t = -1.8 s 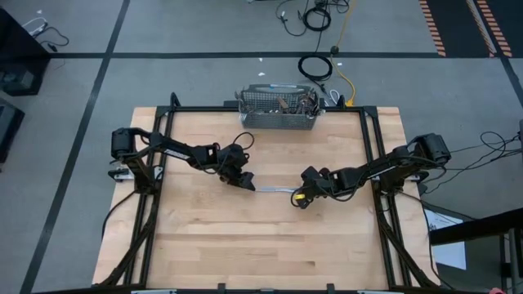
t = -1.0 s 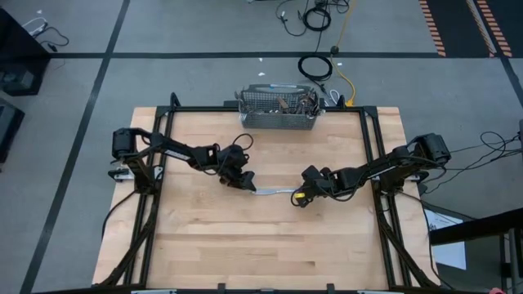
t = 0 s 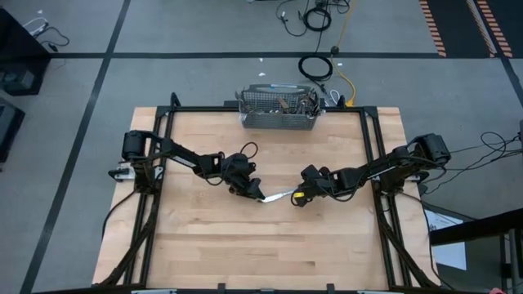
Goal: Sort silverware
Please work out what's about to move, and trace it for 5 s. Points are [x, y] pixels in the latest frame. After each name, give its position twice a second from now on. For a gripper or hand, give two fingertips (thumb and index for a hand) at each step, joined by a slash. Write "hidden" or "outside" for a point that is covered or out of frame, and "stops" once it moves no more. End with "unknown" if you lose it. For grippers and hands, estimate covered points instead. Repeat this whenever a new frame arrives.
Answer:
robot's left gripper: [253, 201]/[261, 201] [257, 195]/[263, 196] [258, 191]/[263, 191] [258, 193]/[263, 193] [258, 194]/[261, 198] [258, 193]/[258, 202] [260, 192]/[260, 202] [261, 198]/[261, 200] [262, 196]/[262, 196] [263, 188]/[263, 188] [263, 187]/[263, 187]
robot's right gripper: [298, 185]/[298, 185] [294, 187]/[294, 187] [306, 183]/[306, 183] [307, 185]/[307, 185] [306, 185]/[306, 185] [305, 185]/[305, 185] [303, 185]/[303, 185] [303, 185]/[303, 185] [288, 181]/[288, 181] [292, 195]/[294, 188] [297, 199]/[299, 191]

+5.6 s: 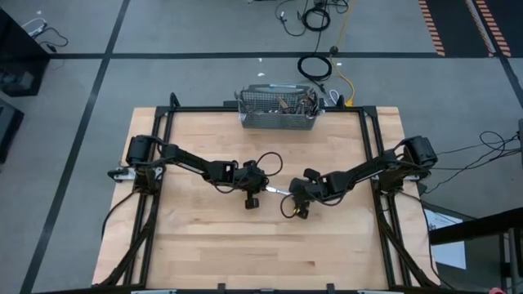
silver table knife: [280, 192] [281, 190] [282, 187] [282, 186] [282, 186] [282, 186] [282, 186] [278, 164] [273, 137] [269, 113] [272, 107]
robot's left gripper: [263, 187]/[263, 187] [267, 182]/[267, 183] [263, 165]/[263, 167] [262, 186]/[262, 188] [265, 172]/[263, 180] [265, 175]/[264, 184] [263, 181]/[263, 181] [264, 167]/[264, 167] [260, 143]/[260, 143] [255, 83]/[255, 83] [256, 72]/[256, 73]
robot's right gripper: [296, 199]/[298, 193] [296, 198]/[297, 196] [295, 191]/[295, 191] [295, 190]/[295, 190] [295, 191]/[295, 191] [295, 192]/[295, 192] [293, 191]/[293, 190] [292, 178]/[293, 174] [295, 165]/[298, 158] [315, 145]/[320, 137] [320, 143]/[325, 135]

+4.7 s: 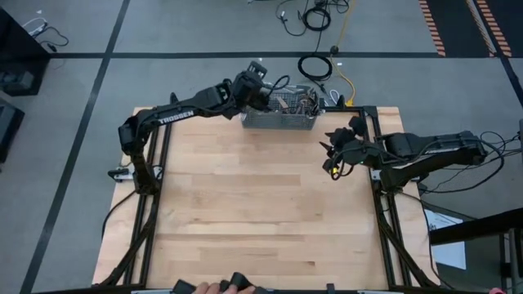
silver table knife: [270, 108] [273, 106] [275, 105] [279, 107] stops
human hand: [254, 288]/[235, 286] [264, 281]/[244, 278] [275, 283]/[257, 277] [277, 284]/[260, 276] [279, 284]/[263, 275] [281, 286]/[265, 276] [283, 289]/[266, 278] [284, 292]/[267, 279] outside outside outside
robot's left gripper: [255, 75]/[255, 75] [258, 74]/[258, 74] [262, 80]/[262, 81] [272, 86]/[272, 86] [278, 94]/[277, 94] [279, 93]/[277, 94] [276, 86]/[274, 88] [274, 91]/[271, 93] [278, 66]/[274, 75] [224, 76]/[225, 91] [188, 114]/[184, 128]
robot's right gripper: [320, 142]/[324, 135] [320, 143]/[325, 136] [321, 143]/[325, 136] [320, 144]/[325, 137] [321, 145]/[325, 138] [320, 145]/[325, 138] [318, 144]/[323, 137] [319, 144]/[323, 137] [320, 141]/[324, 133] [374, 125]/[377, 117] [376, 137]/[378, 130]

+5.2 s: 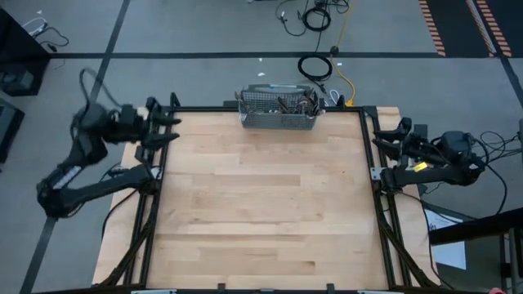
human hand: outside outside outside outside [45, 153]/[53, 150] [105, 109]/[111, 115] [178, 50]/[175, 56] [243, 14]/[239, 19] outside outside outside
robot's left gripper: [183, 121]/[181, 133] [176, 140]/[172, 150] [194, 152]/[190, 160] [198, 155]/[195, 164] stops
robot's right gripper: [371, 140]/[372, 133] [346, 152]/[347, 145] [334, 160]/[334, 154] stops

